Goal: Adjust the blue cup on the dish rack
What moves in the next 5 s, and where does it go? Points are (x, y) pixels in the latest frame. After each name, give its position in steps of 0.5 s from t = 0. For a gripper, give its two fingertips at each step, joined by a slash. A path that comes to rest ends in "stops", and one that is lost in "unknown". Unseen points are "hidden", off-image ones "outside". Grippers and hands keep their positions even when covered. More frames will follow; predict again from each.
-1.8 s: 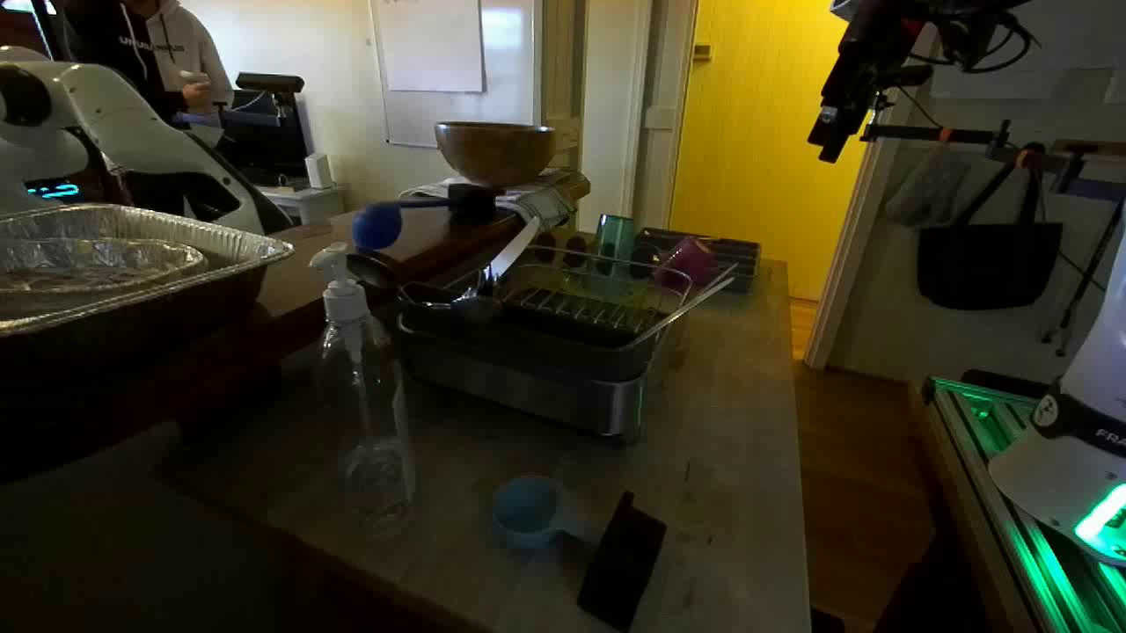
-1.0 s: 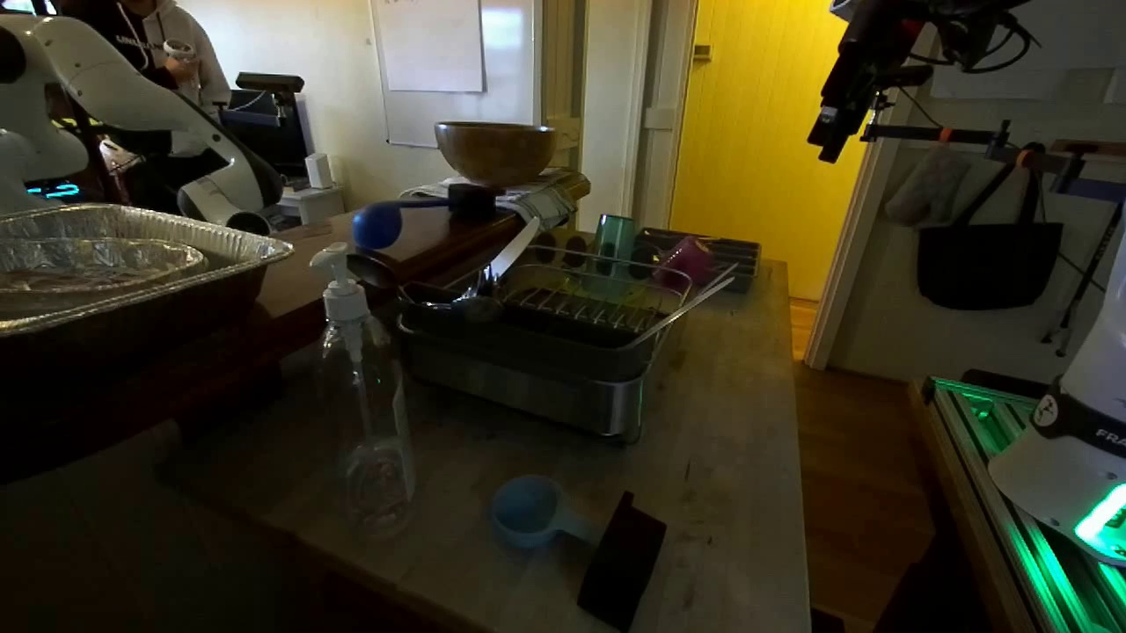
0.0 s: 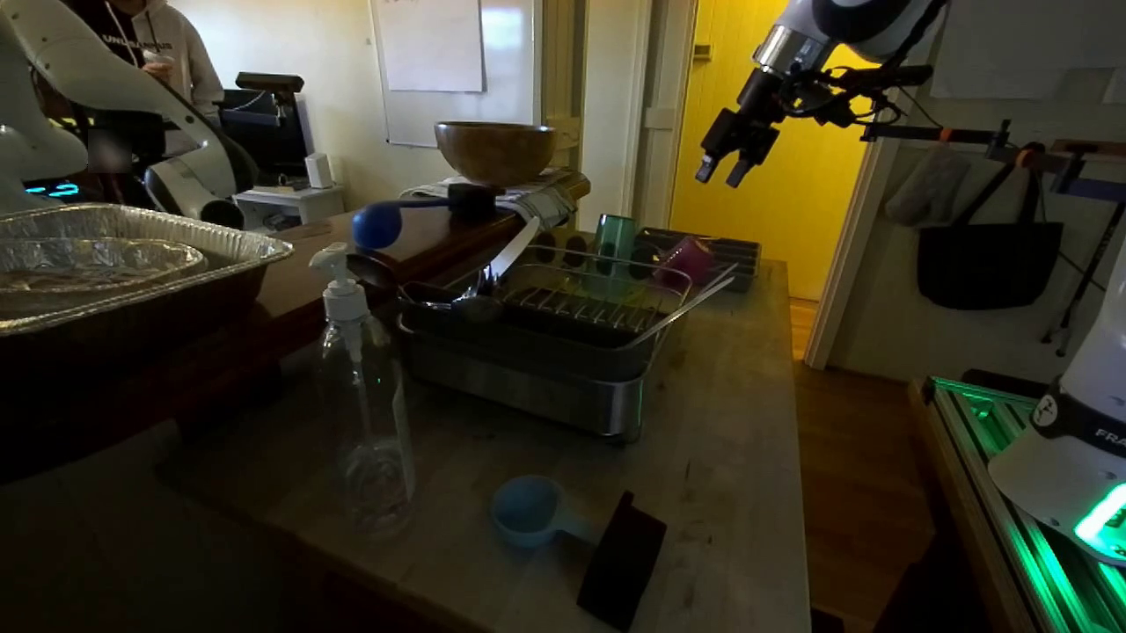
translucent blue-green cup: (611, 255) (611, 255) (611, 255) (611, 255) (611, 255) (611, 255) (611, 255) (611, 255) (612, 234) (606, 186) (596, 166)
gripper: (729, 185)/(701, 182) (692, 192)/(663, 191) (668, 201)/(637, 200) (651, 214)/(618, 208) (643, 225)/(612, 220) (638, 226)/(611, 222) (635, 225)/(602, 219) (627, 226)/(602, 223) (628, 206)/(602, 201) (623, 157)/(598, 148) (615, 136)/(589, 126)

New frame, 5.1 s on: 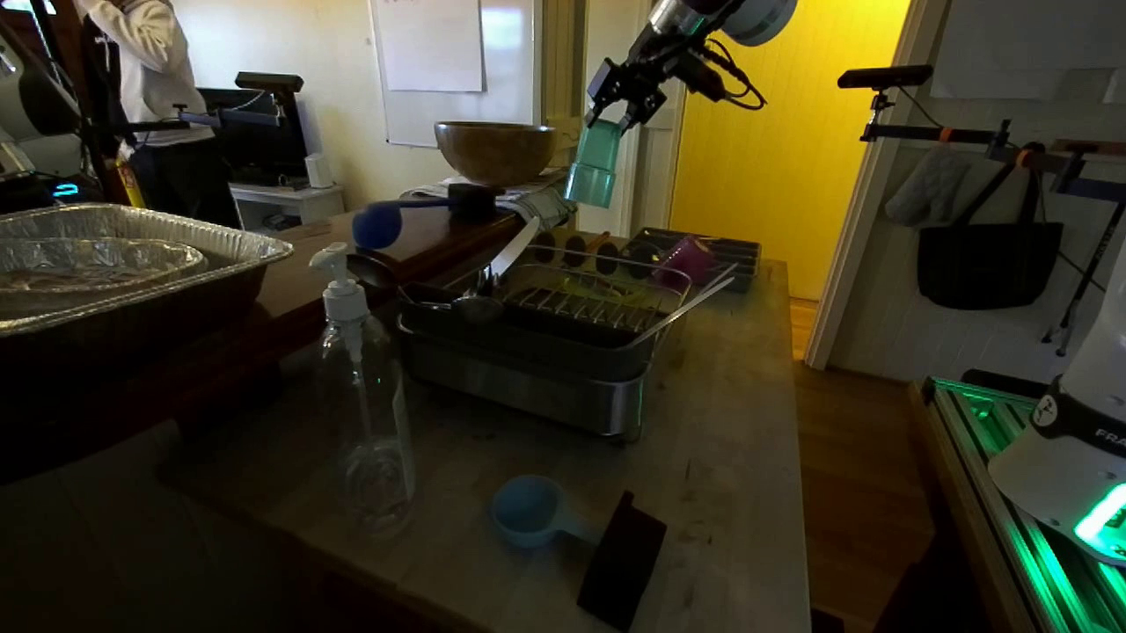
translucent blue-green cup: (595, 164) (577, 178) (560, 193) (554, 207) (554, 220) (556, 229) (556, 233) (553, 240) stops
gripper: (613, 137)/(588, 126) (596, 150)/(570, 141) (576, 163)/(550, 156) (569, 174)/(543, 168) (568, 187)/(542, 183) (569, 198)/(544, 196) (574, 197)/(542, 195) (574, 191)/(542, 189) (590, 174)/(558, 172) (639, 154)/(609, 148) (687, 153)/(661, 148)

